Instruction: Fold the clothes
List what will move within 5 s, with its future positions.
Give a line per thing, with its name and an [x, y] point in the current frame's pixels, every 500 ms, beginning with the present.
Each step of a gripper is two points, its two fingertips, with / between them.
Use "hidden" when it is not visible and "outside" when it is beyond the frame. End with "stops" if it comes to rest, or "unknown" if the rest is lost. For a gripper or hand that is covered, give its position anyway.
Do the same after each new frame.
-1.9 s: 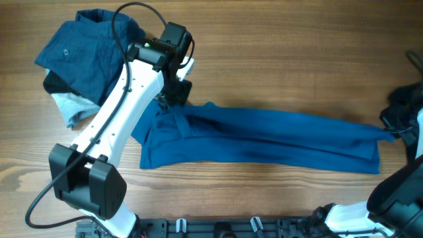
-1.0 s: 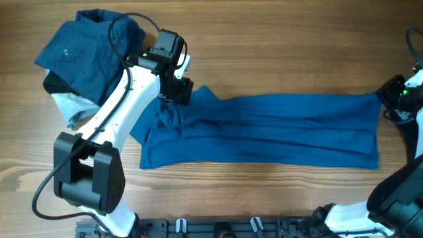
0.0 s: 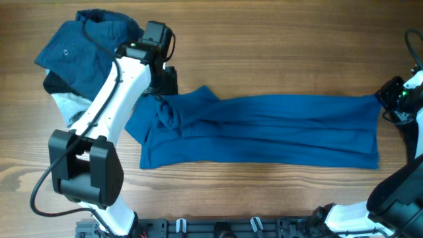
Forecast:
blue polo shirt: [254, 130] [254, 130] [254, 113] [250, 121] [247, 127] [246, 128] [247, 126] [243, 126] [237, 126] stops
robot's left gripper: [153, 91]/[172, 90] [168, 98]/[177, 97] [179, 35]/[179, 35] [174, 70]/[174, 70] [166, 109]/[166, 109] [160, 107]/[172, 108] [157, 93]/[170, 95] [131, 70]/[152, 71] [130, 72]/[153, 73] [128, 82]/[155, 83] [130, 87]/[156, 87]
robot's right gripper: [379, 94]/[379, 95] [379, 95]/[379, 95] [388, 74]/[388, 74] [381, 97]/[382, 97] [392, 116]/[393, 118] [365, 114]/[389, 136] [358, 141]/[359, 142] [362, 97]/[364, 98] [269, 109]/[278, 109] [278, 109]/[285, 109] [247, 143]/[248, 143]

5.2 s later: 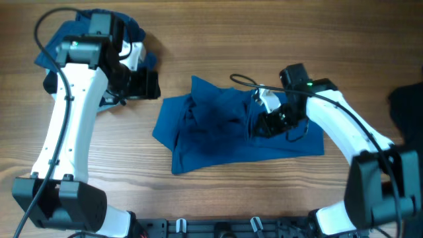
blue polo shirt: [235, 126] [218, 119] [202, 112] [186, 106] [195, 111] [204, 117] [213, 121] [223, 123] [201, 64] [110, 42] [95, 45]
robot's left gripper: [132, 95]/[160, 94] [160, 134]/[185, 127] [205, 127]/[207, 127] [178, 81]/[179, 81] [197, 96]/[228, 108] [143, 78]/[176, 75] [153, 91]/[182, 85] [183, 112]/[203, 114] [204, 79]/[205, 80] [81, 33]/[83, 32] [42, 70]/[65, 56]
robot's right gripper: [252, 134]/[254, 133] [243, 111]/[260, 98] [244, 111]/[259, 99] [264, 99]/[288, 97] [272, 96]/[296, 97] [198, 103]/[208, 100] [249, 117]/[260, 118] [245, 112]/[258, 111] stops

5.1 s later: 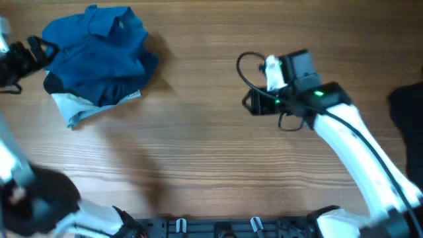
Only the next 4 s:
robot's left gripper: [34, 61]/[60, 48] [111, 93]/[154, 95] [117, 79]/[160, 81] [117, 79]/[160, 82] [117, 79]/[160, 81] [117, 79]/[160, 81] [95, 55]/[140, 54] [97, 120]/[136, 121] [114, 128]/[148, 129]
robot's right gripper: [243, 99]/[261, 97] [261, 76]/[298, 63] [271, 70]/[306, 71] [331, 119]/[371, 127] [298, 133]/[328, 139] stops

